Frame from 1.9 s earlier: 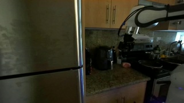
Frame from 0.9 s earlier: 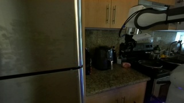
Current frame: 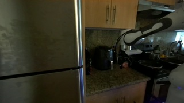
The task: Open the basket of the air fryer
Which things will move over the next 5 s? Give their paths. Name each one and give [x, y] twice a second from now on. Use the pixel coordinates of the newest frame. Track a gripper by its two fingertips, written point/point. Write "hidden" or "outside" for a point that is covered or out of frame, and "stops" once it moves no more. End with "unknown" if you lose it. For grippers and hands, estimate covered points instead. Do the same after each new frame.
gripper: [129, 67]/[121, 68] [126, 69]/[119, 70] [122, 65]/[115, 66] [122, 64]/[115, 64] [119, 64]/[113, 65] [118, 62]/[111, 63] [117, 62]/[111, 63] [114, 63]/[108, 63] [113, 63]/[108, 64] stops

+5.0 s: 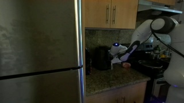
gripper: [112, 64]/[109, 65] [114, 63]/[110, 64] [115, 61]/[109, 63] [112, 62]/[109, 63] [112, 62]/[110, 63] [113, 63]/[111, 64] [115, 61]/[112, 62] [117, 62]/[111, 63] [117, 62]/[111, 64] [115, 62]/[109, 62] [113, 64]/[109, 64]

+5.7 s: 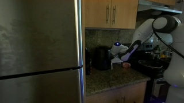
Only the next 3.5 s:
gripper: [112, 64]/[110, 64] [112, 65]/[110, 65] [112, 65]/[110, 66] [113, 66]/[111, 66] [114, 66]/[112, 66] [115, 66]/[113, 66] [117, 66]/[113, 67] [117, 63]/[111, 65]

